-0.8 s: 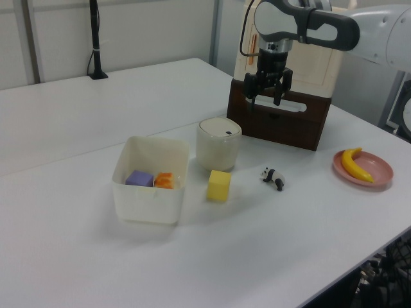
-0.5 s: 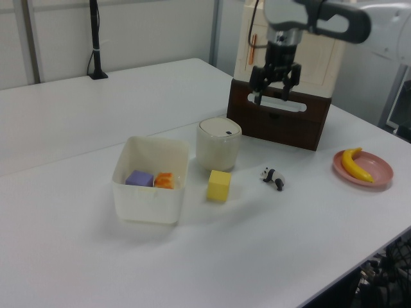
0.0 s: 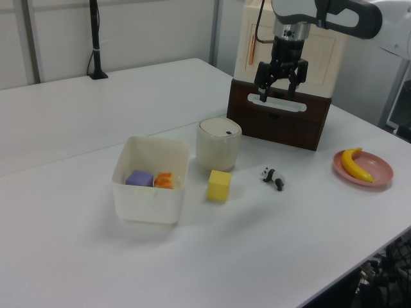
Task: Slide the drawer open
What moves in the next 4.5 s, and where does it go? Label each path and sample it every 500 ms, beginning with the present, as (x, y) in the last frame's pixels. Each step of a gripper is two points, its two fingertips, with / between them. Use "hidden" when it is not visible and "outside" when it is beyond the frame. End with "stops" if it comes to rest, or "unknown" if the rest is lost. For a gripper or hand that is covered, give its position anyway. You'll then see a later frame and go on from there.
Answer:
brown drawer with white handle: (278, 102) (278, 102) (278, 102) (278, 102) (278, 103) (277, 104) (276, 110) (274, 114) stops
gripper: (289, 97)/(264, 101) (301, 95)/(280, 100) (319, 84)/(303, 94) (309, 92)/(295, 104) (292, 105)/(281, 119) (282, 109)/(273, 123) (272, 118)/(264, 132) (265, 121)/(257, 136) (267, 109)/(253, 122) (273, 113)/(247, 117)

